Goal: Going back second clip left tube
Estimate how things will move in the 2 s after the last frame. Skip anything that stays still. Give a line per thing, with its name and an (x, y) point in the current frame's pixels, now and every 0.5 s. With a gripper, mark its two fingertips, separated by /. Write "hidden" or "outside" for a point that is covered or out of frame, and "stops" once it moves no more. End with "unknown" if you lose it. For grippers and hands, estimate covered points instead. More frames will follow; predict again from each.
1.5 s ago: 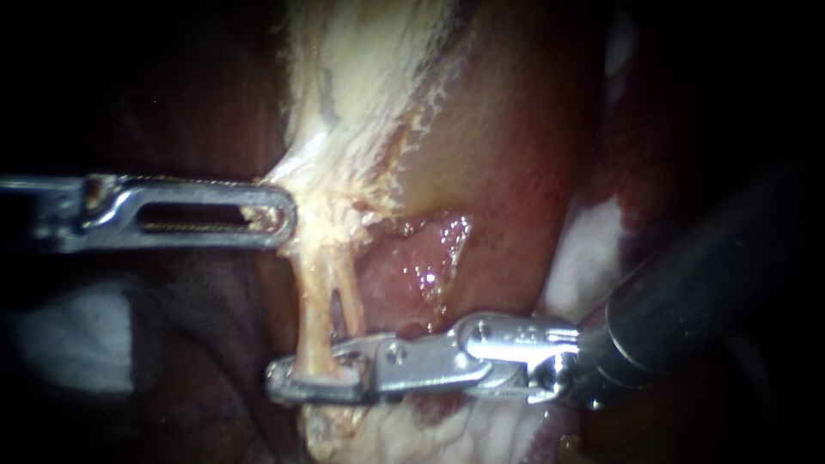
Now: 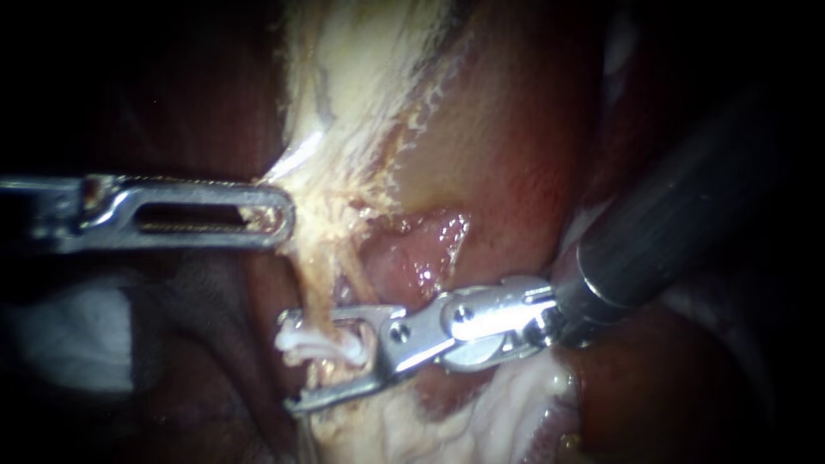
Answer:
white surgical clip: (320, 344) (327, 354) (335, 360) (344, 362) (353, 365)
pale gallbladder with tubes: (357, 144) (355, 144) (360, 145) (368, 147) (377, 149)
left gripper: (293, 218)/(285, 209) (289, 216)/(281, 208) (300, 218)/(292, 210) (320, 221)/(313, 214) (341, 225)/(333, 218)
right gripper: (281, 318)/(289, 409) (325, 316)/(335, 407) (375, 299)/(386, 393) (430, 272)/(441, 371) (484, 245)/(495, 349)

